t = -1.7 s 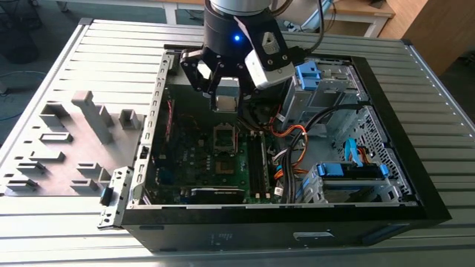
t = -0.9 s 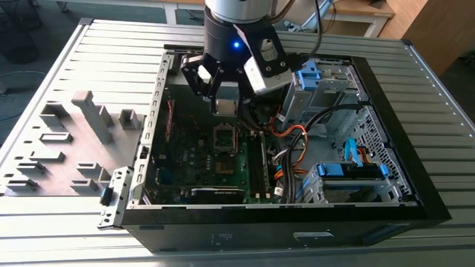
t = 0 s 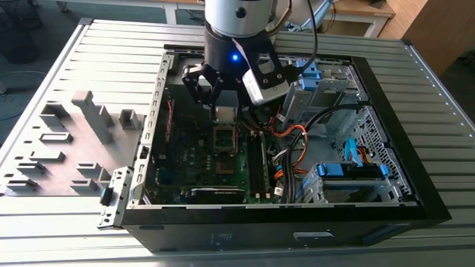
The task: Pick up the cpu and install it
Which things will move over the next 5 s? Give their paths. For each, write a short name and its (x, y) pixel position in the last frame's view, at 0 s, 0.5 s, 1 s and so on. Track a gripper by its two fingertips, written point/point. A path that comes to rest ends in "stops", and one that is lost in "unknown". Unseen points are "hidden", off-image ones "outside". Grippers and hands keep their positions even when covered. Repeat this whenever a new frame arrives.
square silver CPU: (225, 113) (224, 117) (224, 120) (224, 123) (224, 126) (224, 129) (223, 131) stops
gripper: (238, 118)/(217, 118) (238, 122)/(217, 121) (238, 125)/(217, 125) (237, 129)/(217, 128) (237, 132)/(217, 132) (237, 135)/(217, 135) (237, 136)/(217, 136) stops

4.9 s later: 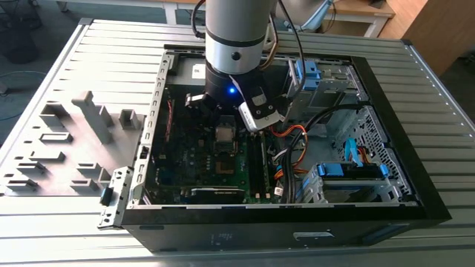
square silver CPU: (224, 134) (224, 134) (224, 135) (224, 135) (224, 137) (225, 139) (225, 142) (225, 144) (225, 147) (224, 150) (224, 153)
gripper: (237, 139)/(218, 139) (237, 139)/(218, 139) (237, 139)/(218, 139) (237, 140)/(219, 140) (238, 142)/(219, 142) (238, 143)/(220, 143) (238, 145)/(219, 145) (238, 148)/(219, 148) (238, 151)/(219, 151) (238, 155)/(219, 155) (238, 158)/(219, 158)

